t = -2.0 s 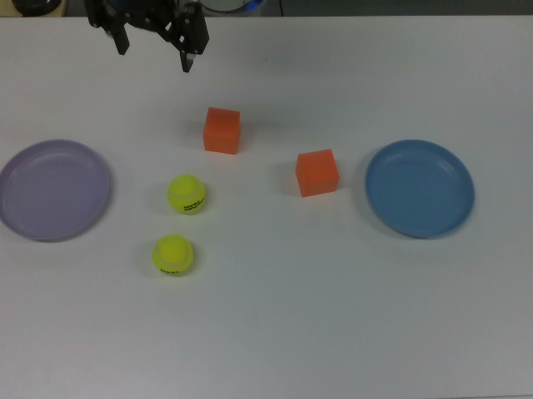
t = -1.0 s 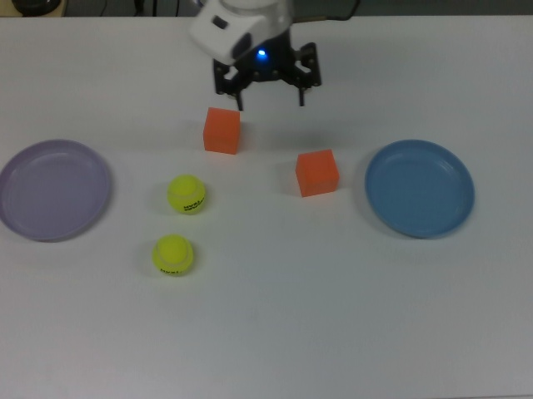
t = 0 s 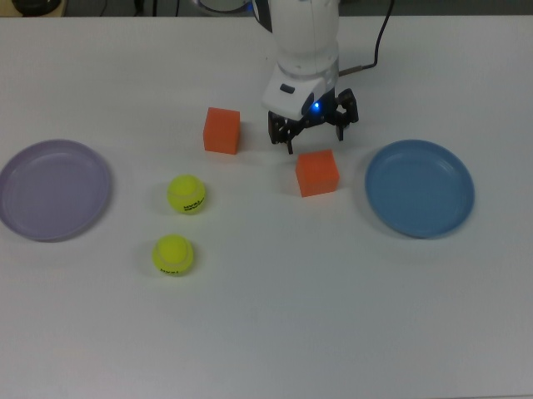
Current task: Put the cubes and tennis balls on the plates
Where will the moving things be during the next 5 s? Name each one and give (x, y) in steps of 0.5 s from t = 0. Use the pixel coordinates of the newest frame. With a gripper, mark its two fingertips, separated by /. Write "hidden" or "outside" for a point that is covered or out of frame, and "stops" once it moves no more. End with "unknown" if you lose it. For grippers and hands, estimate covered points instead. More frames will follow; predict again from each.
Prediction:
orange cube: (317, 173) (321, 174) (325, 175) (349, 172) (389, 166) (411, 169) (415, 172) stops
gripper: (294, 152)/(340, 139) (303, 170)/(347, 157) (308, 181)/(345, 169) (318, 182)/(350, 173) (394, 159)/(428, 150) (396, 172)/(430, 166) (392, 169)/(443, 164) (357, 150)/(407, 153) (265, 130)/(314, 141) (200, 115)/(247, 124) (191, 114)/(237, 121)

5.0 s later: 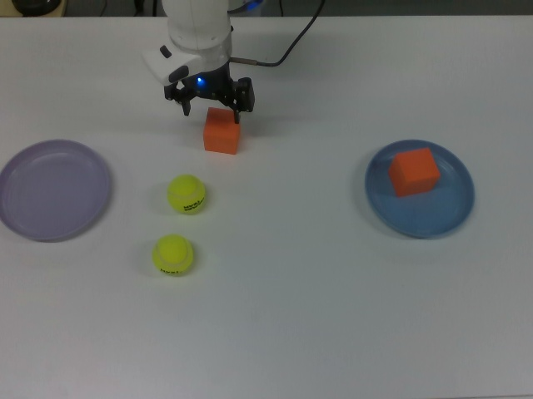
orange cube: (222, 131) (222, 131) (222, 131) (233, 130) (326, 119) (376, 144) (405, 147) (411, 146) stops
gripper: (191, 114)/(237, 121) (198, 119)/(243, 125) (207, 135)/(246, 140) (222, 135)/(252, 137) (313, 125)/(349, 122) (365, 151)/(400, 150) (392, 147)/(427, 145) (393, 150)/(427, 150) (391, 146)/(445, 147) (327, 134)/(384, 142) (196, 149)/(245, 164)

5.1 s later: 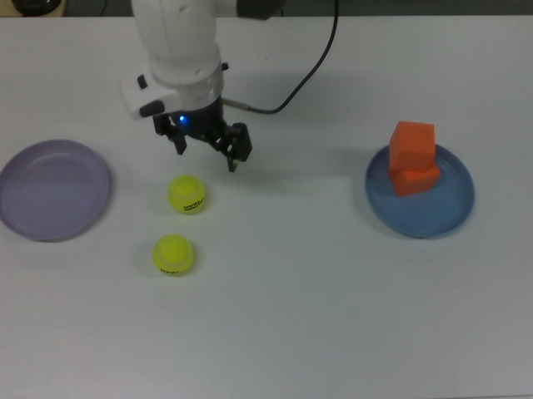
yellow tennis ball: (187, 195) (187, 195) (187, 195) (180, 197) (83, 174) (70, 174) stops
yellow tennis ball: (173, 254) (173, 254) (173, 254) (173, 254) (173, 254) (173, 254) (173, 254) (173, 254) (173, 254) (157, 250) (113, 238)
gripper: (185, 153)/(233, 169) (165, 165)/(209, 182) (164, 190)/(206, 207) (169, 197)/(199, 208) (76, 176)/(105, 189) (55, 171)/(88, 185) (53, 178)/(95, 195) (115, 215)/(160, 227) (146, 242)/(190, 253) (161, 261)/(197, 270) (131, 259)/(163, 268)

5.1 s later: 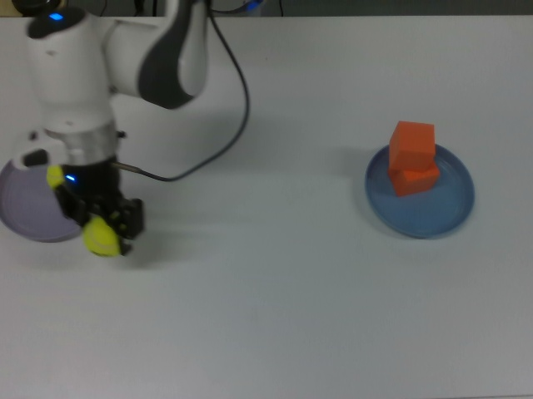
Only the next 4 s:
yellow tennis ball: (104, 235) (36, 200) (35, 202) (37, 207) (43, 200) stops
gripper: (102, 246)/(133, 256) (32, 204)/(57, 219) (26, 194)/(54, 212) (31, 136)/(70, 152) (84, 66)/(135, 79) (93, 32)/(149, 45) stops

